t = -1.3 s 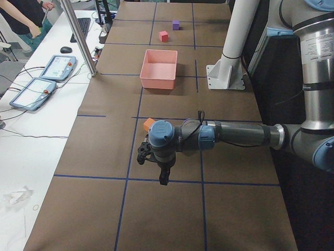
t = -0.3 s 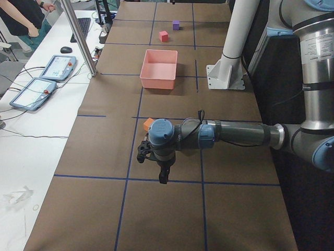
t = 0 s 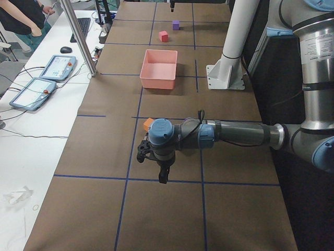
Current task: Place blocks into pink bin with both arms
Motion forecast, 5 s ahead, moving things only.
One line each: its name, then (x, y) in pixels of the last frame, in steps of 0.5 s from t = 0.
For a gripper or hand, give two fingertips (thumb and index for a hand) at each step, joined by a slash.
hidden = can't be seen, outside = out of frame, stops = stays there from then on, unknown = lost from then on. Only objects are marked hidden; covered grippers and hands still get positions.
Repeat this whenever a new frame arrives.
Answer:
purple block: (176, 25) (176, 25) (176, 25) (176, 25) (174, 25) (172, 25) (165, 31) (165, 45) (168, 61) stops
human hand on the left: (41, 33)/(37, 36) (38, 35)/(34, 39) (35, 38)/(31, 43) (32, 40)/(29, 46) (28, 46)/(25, 52) (23, 53)/(21, 60) (21, 65)/(20, 71) (25, 63)/(24, 68) (25, 63)/(27, 66) (25, 60)/(27, 63) (25, 59)/(27, 62)
human hand on the right: (52, 9)/(53, 13) (52, 11)/(53, 14) (51, 13)/(53, 16) (51, 15)/(52, 18) (48, 18)/(49, 22) (44, 22)/(45, 25) (38, 28)/(39, 32) (35, 34)/(36, 38) (29, 41)/(30, 46) (22, 51)/(24, 55) (30, 48)/(34, 48)
robot's left gripper: (166, 180)/(170, 161) (166, 180)/(170, 161) (166, 180)/(170, 161) (166, 180)/(170, 162) (166, 180)/(170, 162) (166, 181)/(170, 162) (166, 181)/(170, 162) (166, 181)/(170, 162) (166, 180)/(170, 161) (154, 171)/(161, 153) (136, 149)/(145, 134)
robot's right gripper: (173, 11)/(172, 7) (174, 18)/(173, 14) (175, 22)/(174, 17) (177, 26)/(176, 21) (177, 27)/(176, 24) (173, 26)/(172, 23) (164, 33)/(164, 30) (163, 50)/(164, 45) (161, 51)/(163, 45) (156, 42)/(156, 36) (154, 29)/(153, 23)

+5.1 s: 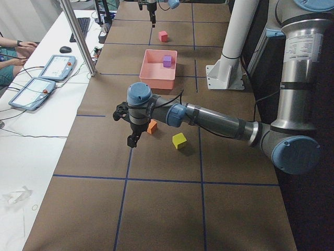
orange block: (150, 125) (150, 125) (150, 125) (150, 125) (150, 125) (151, 124) (152, 105) (153, 85) (155, 67) (160, 72) (165, 77)
human hand on the right: (33, 45)/(38, 45) (38, 40)/(42, 39) (43, 35)/(47, 33) (48, 30)/(52, 28) (48, 30)/(52, 28) (46, 33)/(51, 30) (44, 36)/(47, 35) (41, 40)/(43, 41) (38, 43)/(40, 46) stops
robot's left gripper: (136, 144)/(146, 130) (142, 129)/(153, 119) (141, 127)/(151, 117) (144, 128)/(153, 118) (148, 131)/(156, 121) (149, 126)/(155, 121) (146, 111)/(151, 106) (147, 83)/(150, 77) (160, 67)/(162, 61) (164, 68)/(165, 58) (164, 68)/(165, 58)
robot's right gripper: (155, 26)/(153, 20) (161, 13)/(158, 8) (168, 5)/(164, 1) (169, 5)/(165, 1) (169, 5)/(165, 1) (169, 5)/(165, 1) (169, 5)/(166, 1) (169, 5)/(166, 1) (167, 9)/(163, 5) (164, 21)/(160, 17) (163, 34)/(160, 29)

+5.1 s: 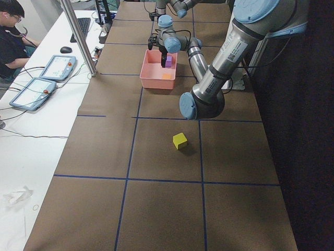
red block: hidden hidden hidden hidden hidden (162, 50) (158, 59) (153, 67) stops
robot's left gripper: (164, 68)/(165, 58) (164, 68)/(165, 58) (162, 73)/(166, 64) (154, 85)/(162, 76) (153, 107)/(163, 98) (160, 123)/(171, 115) (166, 133)/(177, 124) (165, 140)/(176, 131) (168, 142)/(179, 133) (172, 142)/(184, 134) (176, 144)/(187, 136)
robot's right gripper: (164, 36)/(161, 31) (165, 39)/(162, 34) (163, 39)/(161, 36) (159, 39)/(157, 36) (157, 41)/(157, 38) (160, 50)/(161, 46) (159, 55)/(163, 49) (162, 52)/(164, 46) stops

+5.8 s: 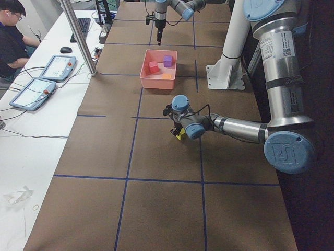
yellow block: (181, 133) (172, 97) (166, 73) stops
robot's left gripper: (178, 135)/(184, 130) (168, 103)/(173, 96) (164, 68)/(167, 62) (165, 57)/(167, 50) (164, 59)/(166, 51) (152, 82)/(158, 74) (136, 119)/(145, 109) (149, 162)/(157, 146) (161, 175)/(167, 158) (159, 180)/(166, 162) (159, 181)/(166, 164)
robot's right gripper: (159, 46)/(160, 40) (156, 34)/(155, 29) (156, 21)/(153, 16) (161, 9)/(157, 5) (168, 4)/outside outside stops

